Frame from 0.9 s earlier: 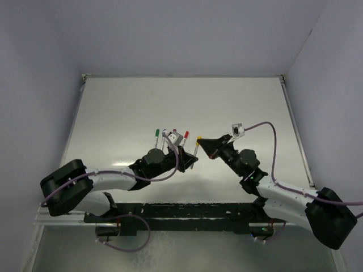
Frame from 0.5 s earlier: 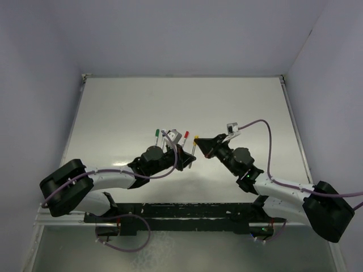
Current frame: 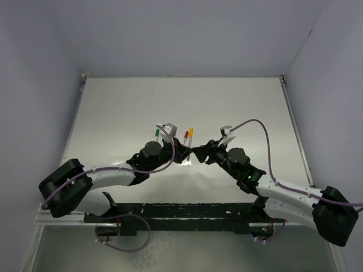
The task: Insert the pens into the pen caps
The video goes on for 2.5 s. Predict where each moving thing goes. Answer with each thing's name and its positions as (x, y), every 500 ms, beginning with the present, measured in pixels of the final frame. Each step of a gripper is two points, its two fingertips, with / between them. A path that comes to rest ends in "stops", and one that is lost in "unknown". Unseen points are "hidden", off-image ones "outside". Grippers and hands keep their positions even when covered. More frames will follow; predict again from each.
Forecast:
robot's left gripper: (192, 149)/(192, 149) (196, 149)/(196, 149) (193, 148)/(193, 148) (192, 145)/(194, 146) (192, 145)/(195, 145) (187, 135)/(191, 135)
robot's right gripper: (192, 148)/(199, 146) (211, 140)/(221, 138) (218, 147)/(228, 146) (218, 149)/(228, 148) (218, 150)/(228, 150) (222, 150)/(231, 150)

